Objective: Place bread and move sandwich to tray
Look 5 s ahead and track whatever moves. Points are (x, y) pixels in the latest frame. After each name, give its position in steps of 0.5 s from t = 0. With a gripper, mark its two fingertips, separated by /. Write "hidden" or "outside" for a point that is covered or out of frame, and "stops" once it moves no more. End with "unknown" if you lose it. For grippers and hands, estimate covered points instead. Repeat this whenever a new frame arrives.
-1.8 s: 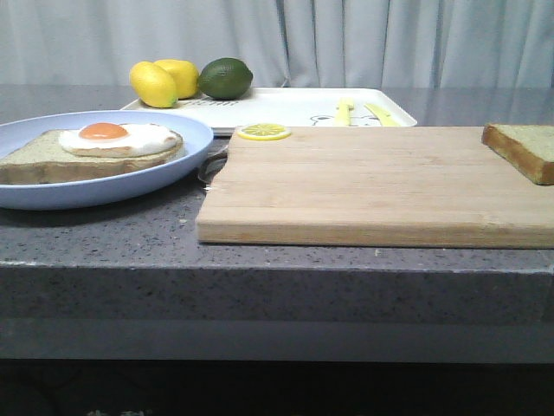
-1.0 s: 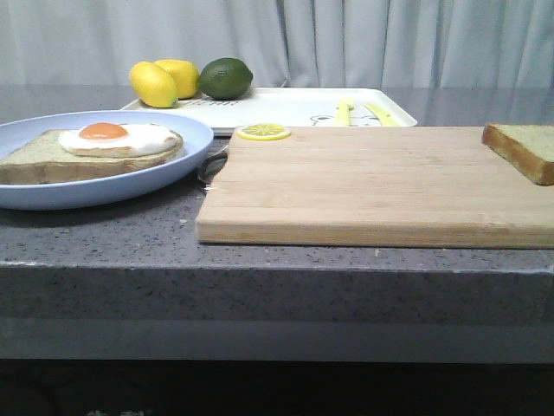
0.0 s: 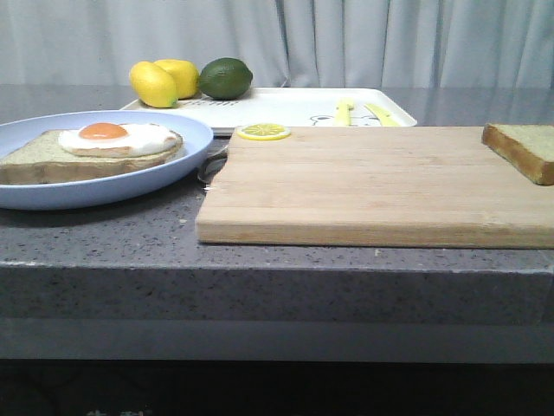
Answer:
plain bread slice: (528, 151) (528, 151) (528, 151) (528, 151) (528, 151) (528, 151) (524, 150) (519, 81) (306, 25) (127, 30) (77, 83)
right gripper: outside outside outside outside outside outside outside outside outside (126, 10)/(145, 28) (123, 50)/(141, 68)

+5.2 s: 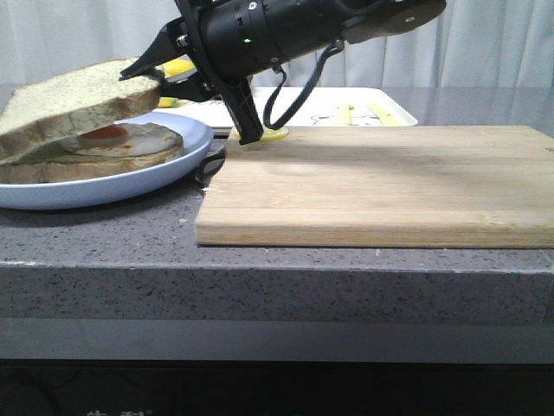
plain bread slice: (76, 106) (82, 112) (88, 119) (88, 119) (88, 120) (88, 120) (88, 120) (88, 120) (88, 120) (85, 111) (93, 36)
light blue plate: (92, 161) (92, 161) (92, 161) (92, 161) (92, 161) (92, 161) (92, 161) (92, 161) (92, 161) (87, 159) (98, 85)
bread slice with fried egg: (94, 154) (94, 154) (94, 154) (94, 154) (94, 154) (94, 154) (94, 154) (94, 154) (94, 154) (89, 152) (97, 75)
right gripper: (120, 75)/(138, 92) (166, 69)/(180, 84) (212, 64)/(222, 77) outside outside outside outside outside outside outside outside

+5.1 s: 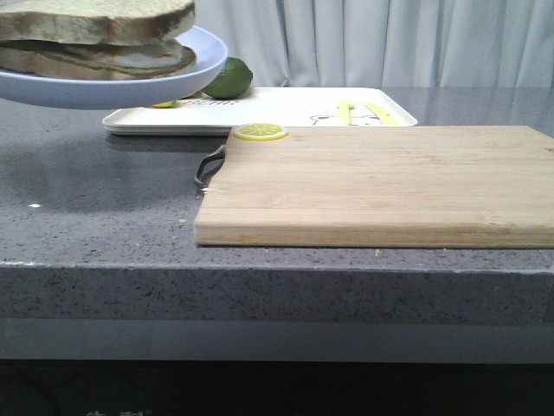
plain bread slice: (95, 19) (188, 26) (236, 62) (241, 71) (249, 76) stops
light blue plate: (100, 68) (183, 63) (233, 92) (241, 99) (246, 103) stops
bread slice with fried egg: (99, 58) (189, 55) (238, 87) (245, 93) (249, 97) stops
left gripper: outside (108, 46)/(94, 53) (169, 80)/(158, 87) (179, 98)/(165, 108) (191, 72)/(164, 104) (179, 36)/(170, 43) outside outside outside outside outside

